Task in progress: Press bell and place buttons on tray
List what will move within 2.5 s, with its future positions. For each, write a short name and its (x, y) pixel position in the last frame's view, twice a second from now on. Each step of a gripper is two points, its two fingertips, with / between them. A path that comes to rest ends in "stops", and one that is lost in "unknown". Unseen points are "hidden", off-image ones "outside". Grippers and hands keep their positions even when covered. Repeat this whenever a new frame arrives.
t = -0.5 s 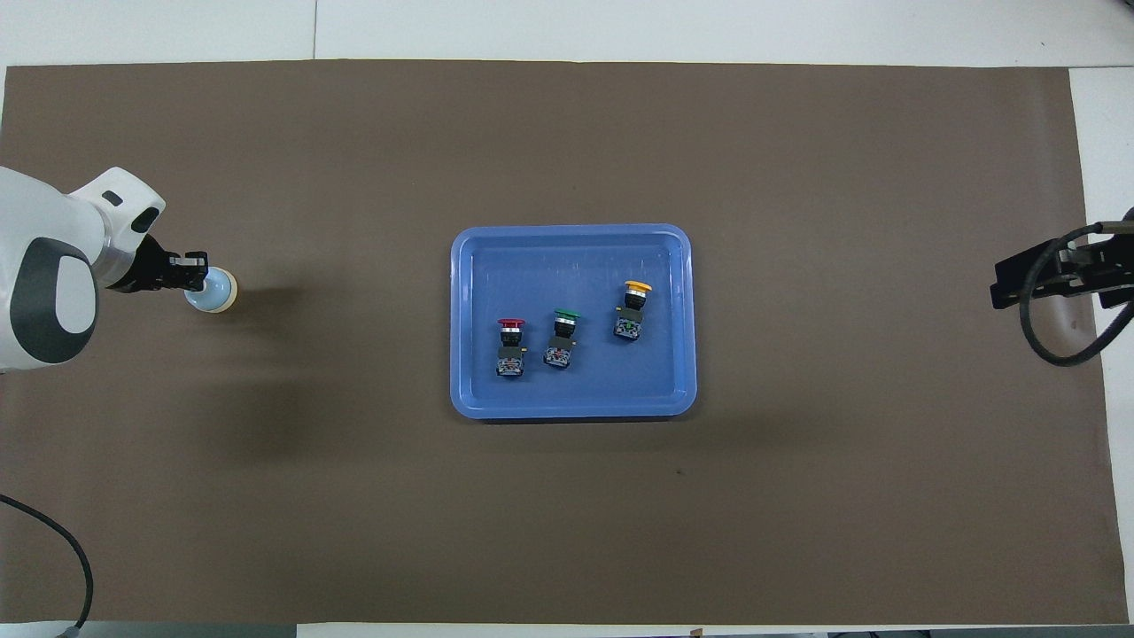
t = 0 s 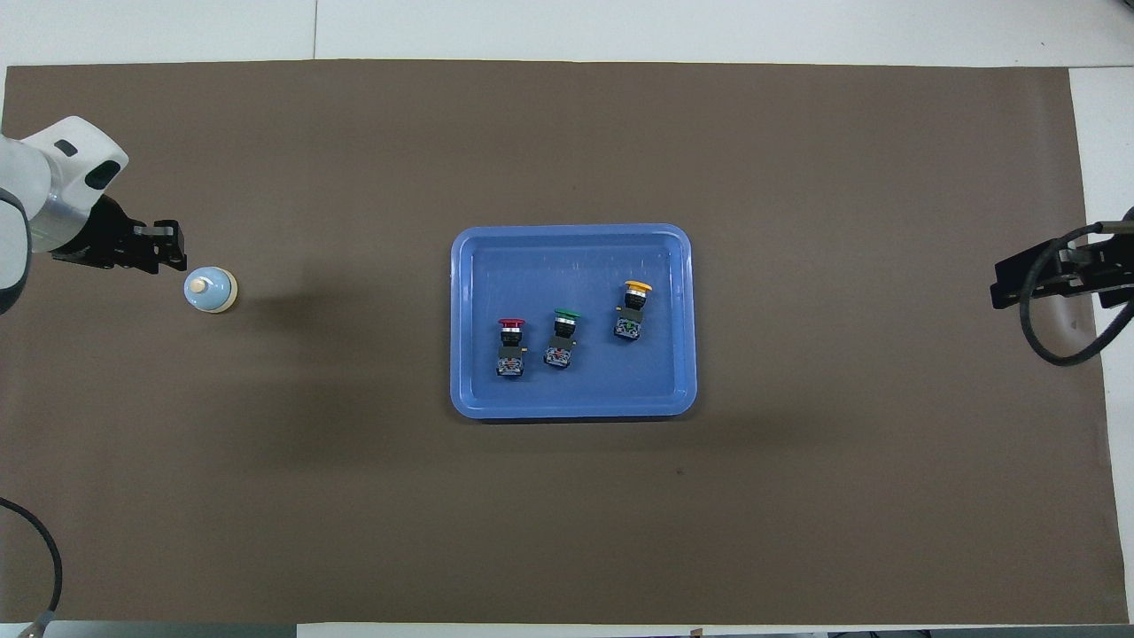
robot's left gripper: (183, 259)/(162, 262) (169, 266)/(89, 276) (147, 306)/(55, 314) (156, 314)/(65, 320) (153, 298)/(58, 302) (158, 289)/(62, 293)

